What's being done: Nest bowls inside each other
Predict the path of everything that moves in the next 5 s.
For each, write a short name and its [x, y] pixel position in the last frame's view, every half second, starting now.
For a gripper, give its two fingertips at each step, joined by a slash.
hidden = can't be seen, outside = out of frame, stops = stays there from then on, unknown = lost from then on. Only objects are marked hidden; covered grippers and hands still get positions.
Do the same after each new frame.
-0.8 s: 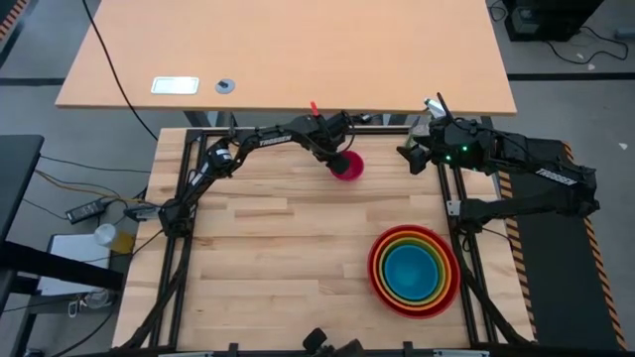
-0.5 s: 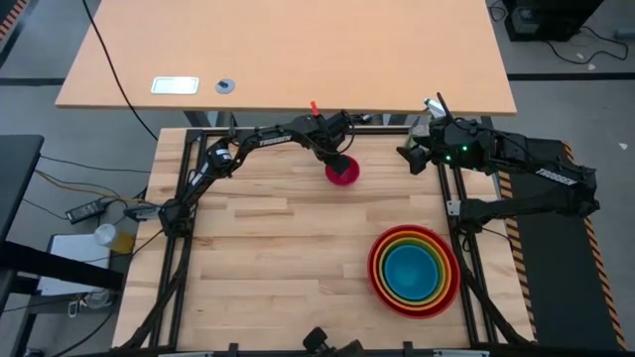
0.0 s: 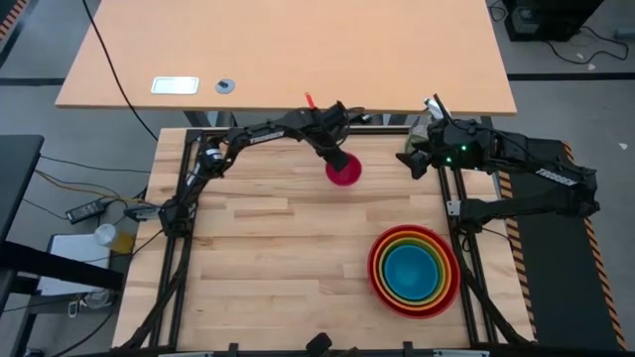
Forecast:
small pink bowl: [343, 170] [361, 221] [396, 262] [407, 269] stops
robot's left gripper: [336, 158]/[336, 158] [358, 206]/[358, 207] [405, 245]/[405, 246] [405, 251]/[405, 253] [405, 251]/[405, 263] [378, 214]/[378, 224] [313, 186]/[315, 195] [264, 178]/[265, 183] [251, 182]/[251, 185] [252, 191]/[253, 193] [252, 189]/[254, 195]
robot's right gripper: [397, 154]/[411, 145] [408, 154]/[423, 144] [412, 138]/[430, 128] [411, 135]/[428, 127] [409, 137]/[426, 130] [420, 135]/[434, 127] [400, 154]/[408, 146] [404, 159]/[408, 154] [398, 169]/[400, 166] [396, 174]/[395, 172] [389, 191]/[393, 180]

